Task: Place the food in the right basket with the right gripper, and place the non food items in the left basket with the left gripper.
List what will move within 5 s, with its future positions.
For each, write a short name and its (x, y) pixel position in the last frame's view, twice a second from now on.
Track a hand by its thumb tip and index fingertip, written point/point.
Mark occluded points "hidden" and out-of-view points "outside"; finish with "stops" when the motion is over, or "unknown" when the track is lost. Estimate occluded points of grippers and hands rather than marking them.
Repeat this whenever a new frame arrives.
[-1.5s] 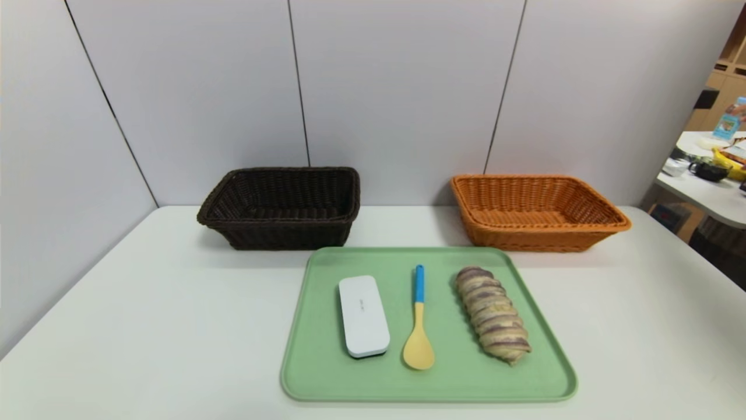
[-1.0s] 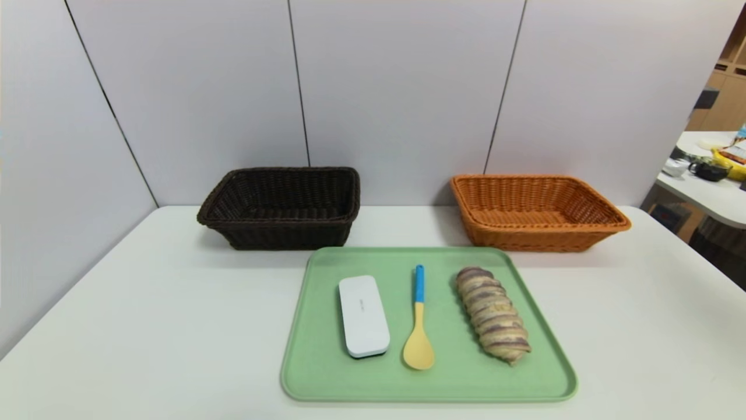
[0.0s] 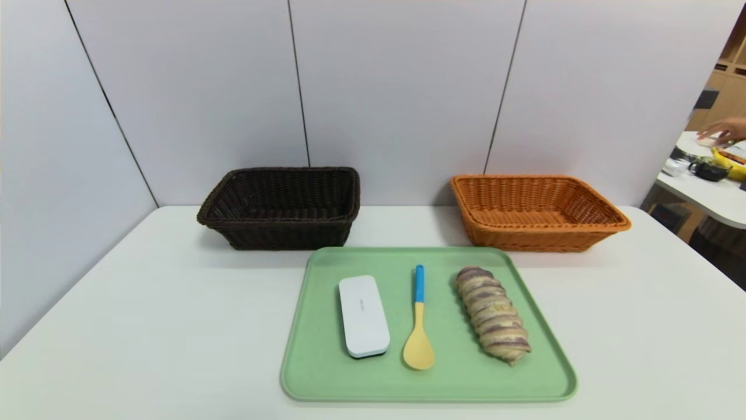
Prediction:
human hand: (715, 144)/(697, 138) outside outside (733, 155)/(715, 145) (731, 137)/(716, 131) (710, 142)/(686, 135) (712, 152)/(683, 142) (711, 162)/(679, 150) (684, 160)/(673, 153) (686, 151)/(682, 140) (696, 146)/(683, 138)
robot's left gripper: outside outside outside outside (78, 305) (123, 260) (121, 252) (146, 254) (219, 279) (280, 288) (303, 286)
robot's right gripper: outside outside outside outside outside (705, 273) (717, 278) (710, 276) (657, 281) (596, 285) (576, 284)

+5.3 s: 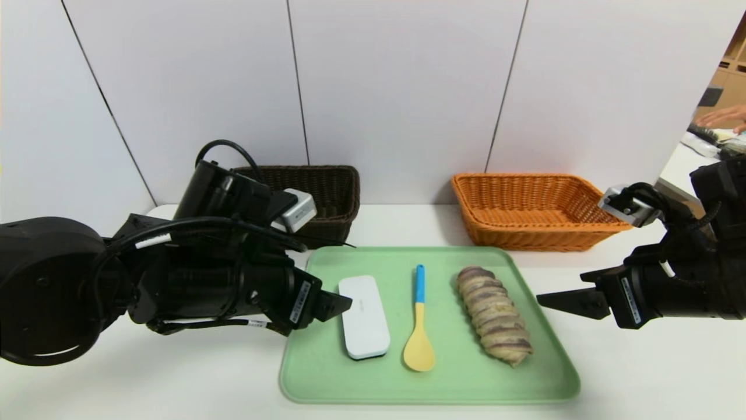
white rectangular case: (364, 316) (364, 316) (364, 316) (364, 316) (364, 316) (364, 316) (364, 316) (363, 316) (357, 317) (356, 314) (332, 278)
robot's left gripper: (308, 283) (313, 288) (322, 281) (339, 295) (353, 293) (351, 299) (350, 303) (351, 305) (351, 304) (350, 301) (333, 273)

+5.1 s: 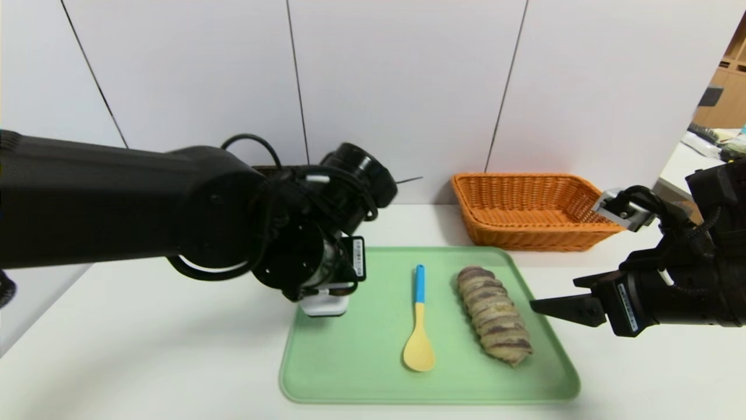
white rectangular case: (329, 273) (300, 210) (278, 170) (273, 168) (276, 178) (279, 188) (286, 207) (288, 213) (288, 213) (288, 213) hidden
robot's left gripper: (326, 263) (286, 185) (275, 161) (270, 164) (273, 176) (281, 190) (282, 188) (280, 169) (298, 164) (330, 200) (368, 252)
robot's right gripper: (565, 290) (564, 291) (566, 302) (570, 306) (576, 306) (576, 308) (578, 310) (582, 310) (585, 308) (591, 313) (591, 310)

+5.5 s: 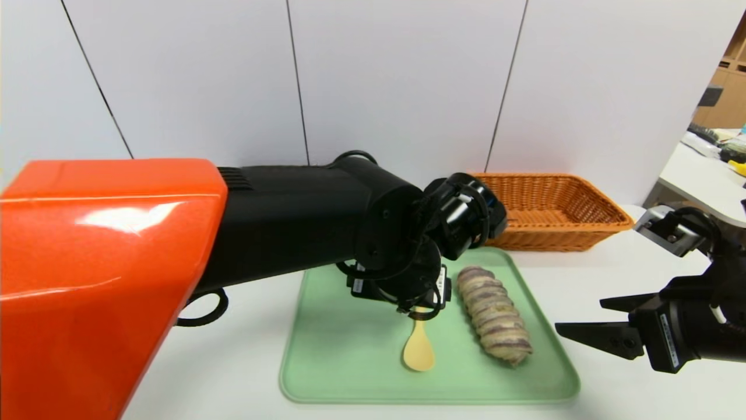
yellow spoon with blue handle: (418, 323) (418, 323) (418, 323) (418, 323) (418, 323) (418, 322) (410, 310) (402, 298) (387, 278) (332, 221) (283, 192)
robot's left gripper: (391, 280) (407, 296) (403, 295) (400, 292) (401, 292) (401, 293) (402, 296) (404, 299) (383, 253) (326, 197) (274, 171)

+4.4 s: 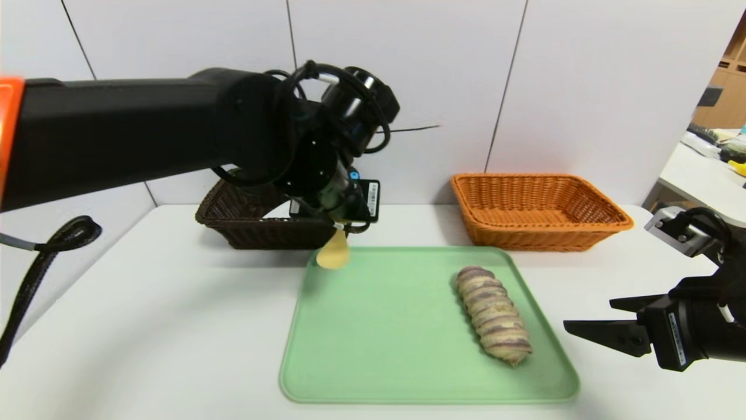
yellow spoon with blue handle: (342, 226) (293, 198) (270, 185) (271, 184) (272, 181) (275, 177) (272, 178) (271, 183) (274, 189) stops
robot's left gripper: (337, 205) (278, 173) (267, 170) (269, 171) (272, 167) (273, 164) (272, 163) (271, 171) stops

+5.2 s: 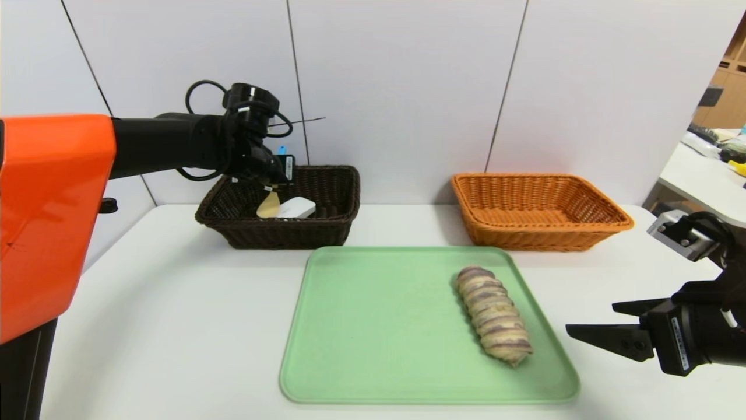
yellow spoon with blue handle: (274, 189) (275, 182) (273, 184) (274, 189) (280, 208) (278, 209) hidden hidden (277, 209) stops
robot's left gripper: (274, 176) (275, 169) (273, 171) (274, 175) (273, 177) (267, 167) (279, 177) (302, 226) (313, 274) stops
robot's right gripper: (606, 317) (608, 318) (612, 319) (614, 321) (613, 321) (613, 321) (614, 317) (601, 302) (573, 288) (541, 288) (515, 294)

